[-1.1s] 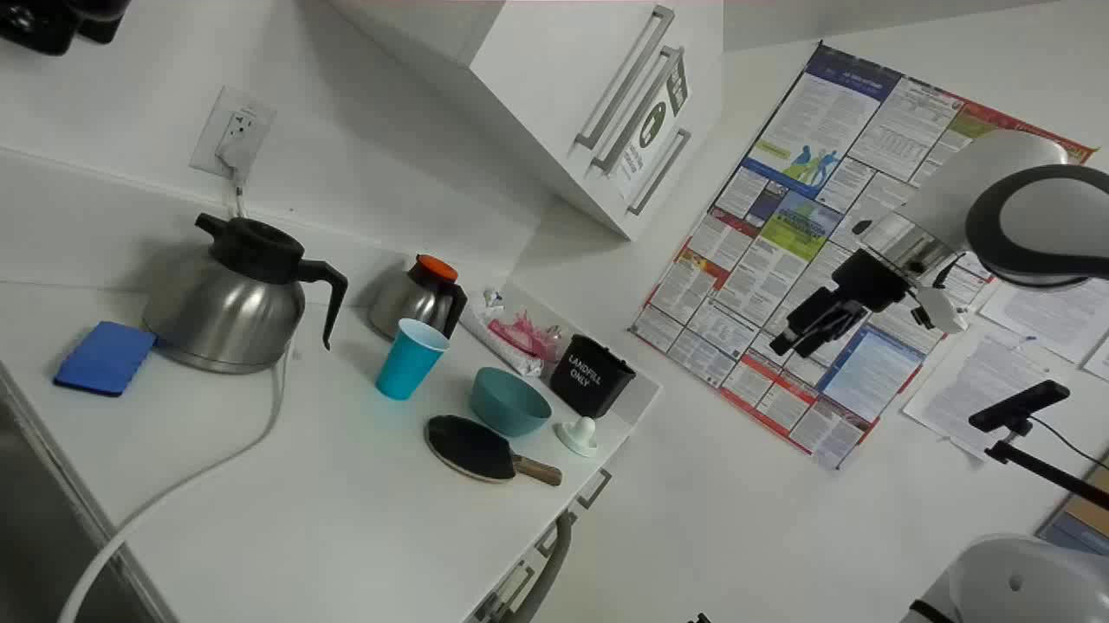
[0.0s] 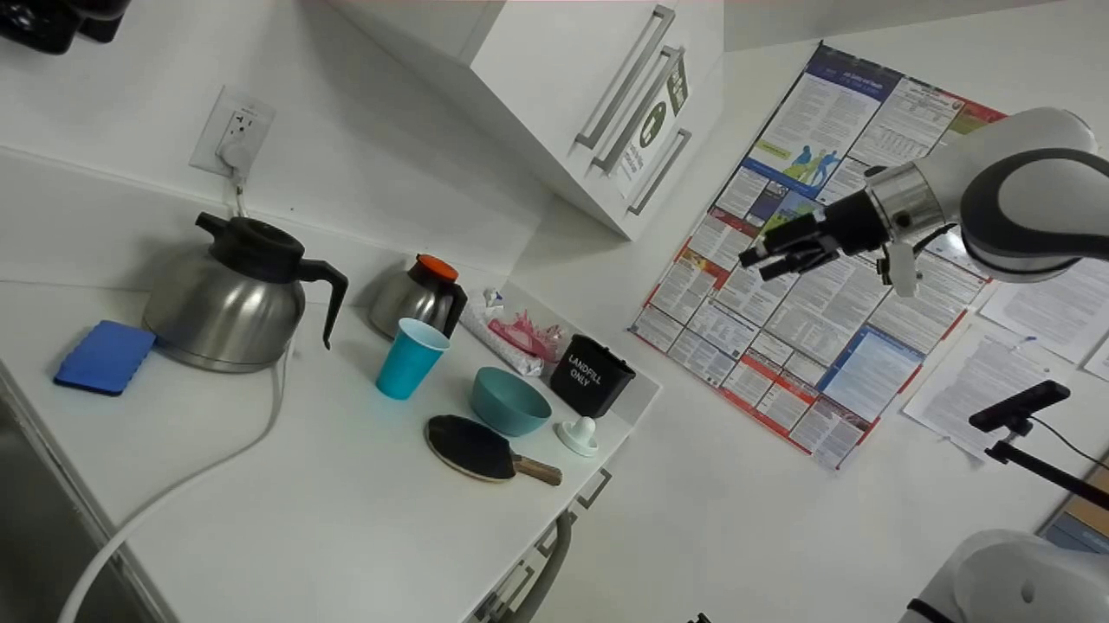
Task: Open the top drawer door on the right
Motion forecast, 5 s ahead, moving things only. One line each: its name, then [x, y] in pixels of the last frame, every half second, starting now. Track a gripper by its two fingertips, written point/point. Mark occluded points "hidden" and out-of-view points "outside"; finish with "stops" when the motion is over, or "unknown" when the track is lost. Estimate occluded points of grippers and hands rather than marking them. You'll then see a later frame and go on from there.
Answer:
gripper: [760, 275]/[741, 262] [720, 188]/[704, 164] [705, 175]/[690, 150] [691, 165]/[674, 140] [669, 146]/[654, 118] [667, 135]/[653, 108] [656, 137]/[644, 110] [647, 135]/[634, 109] [634, 129]/[624, 111] [627, 125]/[625, 121] [630, 126]/[628, 122]

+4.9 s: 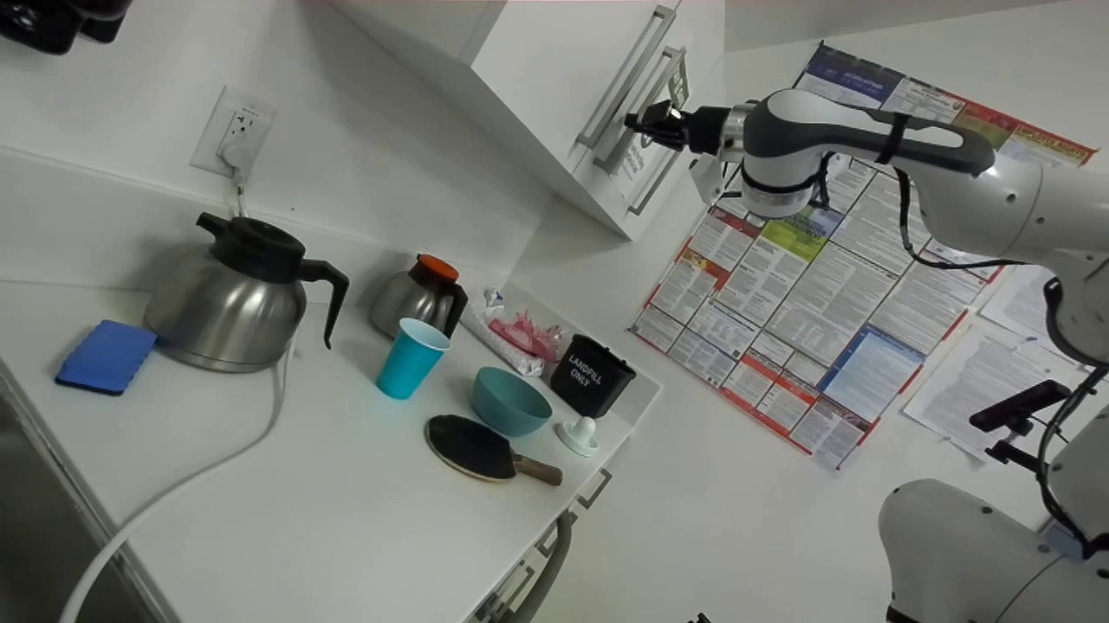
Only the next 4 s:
white cabinet door with sign: [660, 95] [670, 98] [692, 107] [711, 118] [716, 123] [721, 129] [728, 138] [733, 147] [735, 154]
gripper: [629, 125]/[627, 121] [647, 136]/[645, 132] [681, 160]/[681, 156] [707, 179]/[708, 176] [711, 182]/[712, 180] [733, 198]/[742, 183] [760, 216]/[768, 188] [808, 205]/[801, 179] [887, 198]/[875, 172]

